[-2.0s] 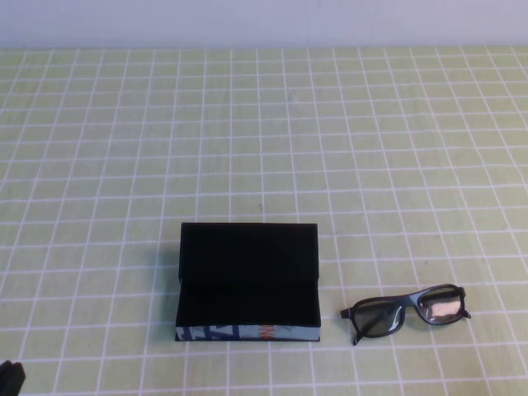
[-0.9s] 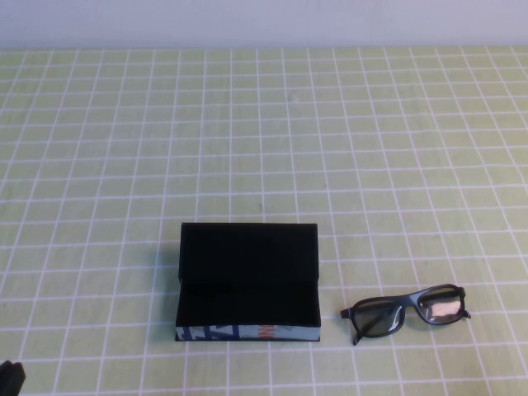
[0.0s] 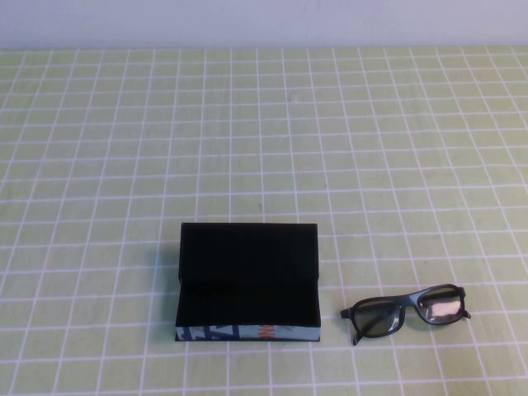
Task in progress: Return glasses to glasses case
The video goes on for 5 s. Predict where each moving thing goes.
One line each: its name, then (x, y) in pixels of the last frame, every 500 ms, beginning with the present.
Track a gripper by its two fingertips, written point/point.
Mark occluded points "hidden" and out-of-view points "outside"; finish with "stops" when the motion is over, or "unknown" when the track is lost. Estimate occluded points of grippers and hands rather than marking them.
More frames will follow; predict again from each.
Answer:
black-framed glasses: (406, 312) (406, 312) (406, 312) (406, 312) (406, 312) (406, 312) (406, 312) (406, 312) (409, 312) (388, 308) (328, 302)
robot's right gripper: outside outside outside outside outside outside (447, 297)/(452, 287) (421, 292)/(429, 255) (407, 328)/(411, 298) (412, 319)/(413, 312) (328, 244)/(329, 237)

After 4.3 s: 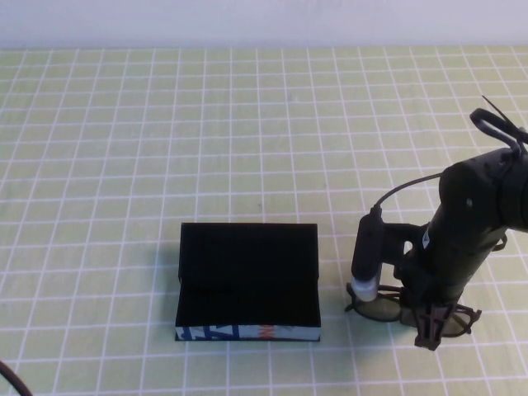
black-framed glasses: (412, 311) (352, 305) (292, 298) (244, 293) (247, 296) (246, 298) (245, 301) (246, 301) (248, 304) stops
robot's left gripper: outside outside outside outside outside outside outside outside outside outside (149, 353)/(149, 353)
robot's right gripper: (410, 321)/(411, 314) (378, 261)/(380, 254) (258, 279)/(259, 271) (243, 302)/(244, 295) (246, 304)/(246, 297) (245, 303)/(245, 291) (231, 298)/(233, 286) (209, 269)/(213, 251) (167, 288)/(168, 287) (168, 253)/(168, 253) (254, 160)/(254, 160)

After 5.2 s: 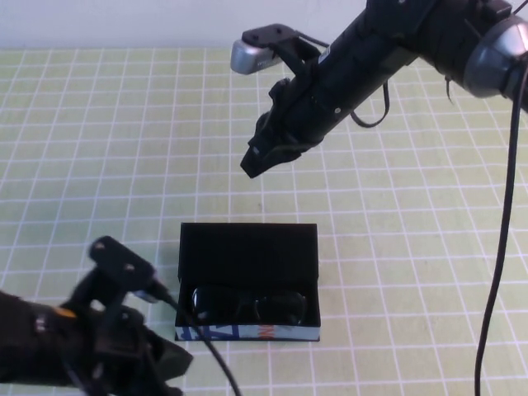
black glasses case: (248, 282) (248, 282) (248, 282) (248, 282) (248, 301) (248, 307) stops
robot's left gripper: (185, 363)/(185, 363) (221, 358)/(221, 358) (222, 346)/(222, 346) (222, 346)/(222, 346) (234, 354)/(235, 354) (240, 383)/(241, 383) (112, 295)/(113, 295) outside outside outside outside
robot's right gripper: (249, 171)/(249, 171) (266, 190)/(266, 190) (257, 216)/(257, 216) (236, 231)/(236, 231) (256, 276)/(256, 276) (255, 289)/(255, 289) (254, 272)/(254, 272) (317, 161)/(317, 161) (487, 178)/(487, 178) (526, 286)/(526, 286) (509, 343)/(509, 343)

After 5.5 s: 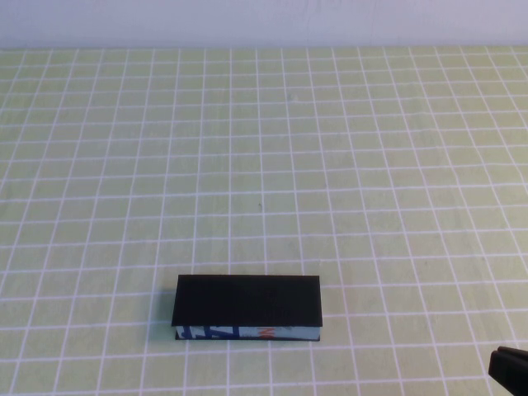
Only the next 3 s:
robot's left gripper: outside outside outside (21, 375)/(21, 375) stops
robot's right gripper: (496, 365)/(496, 365) (495, 366)/(495, 366) (495, 366)/(495, 366) (494, 369)/(494, 369) (494, 370)/(494, 370) (501, 366)/(501, 366) outside

